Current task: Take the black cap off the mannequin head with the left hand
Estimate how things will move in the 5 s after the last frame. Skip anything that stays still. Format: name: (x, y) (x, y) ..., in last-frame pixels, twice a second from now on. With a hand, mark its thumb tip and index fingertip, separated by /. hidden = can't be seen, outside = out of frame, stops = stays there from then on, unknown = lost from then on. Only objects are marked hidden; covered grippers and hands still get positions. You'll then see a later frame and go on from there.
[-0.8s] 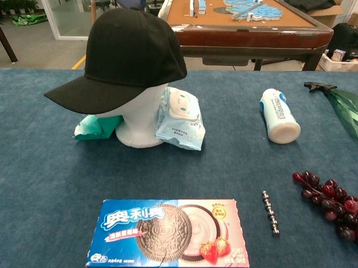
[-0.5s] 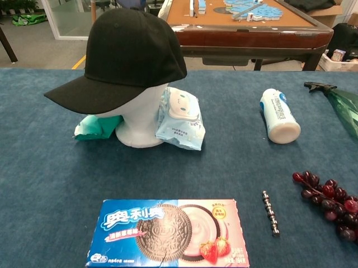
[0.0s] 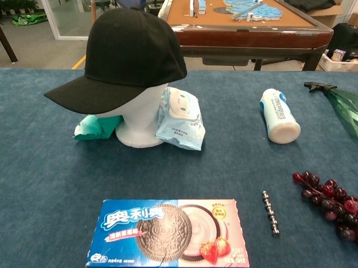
black baseball cap: (124, 63) (124, 63) (124, 63) (124, 63) (124, 61) (125, 55) (123, 49) (119, 46) (114, 39) (103, 35) (84, 40)
left robot hand: outside (0, 132)/(11, 64) (39, 125)/(59, 61) (58, 119)/(75, 61) (72, 111)/(85, 58) (74, 97)/(82, 54) (68, 81)/(74, 51) (67, 63)/(70, 41) (70, 37)/(70, 18) (73, 14)/(70, 0) (67, 4)/(63, 0)

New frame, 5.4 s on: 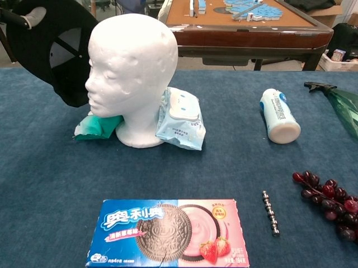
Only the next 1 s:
black baseball cap: (63, 47) (40, 66) (35, 86)
left robot hand: (45, 9)/(42, 0) (19, 40)/(21, 31) (15, 104)/(26, 94)

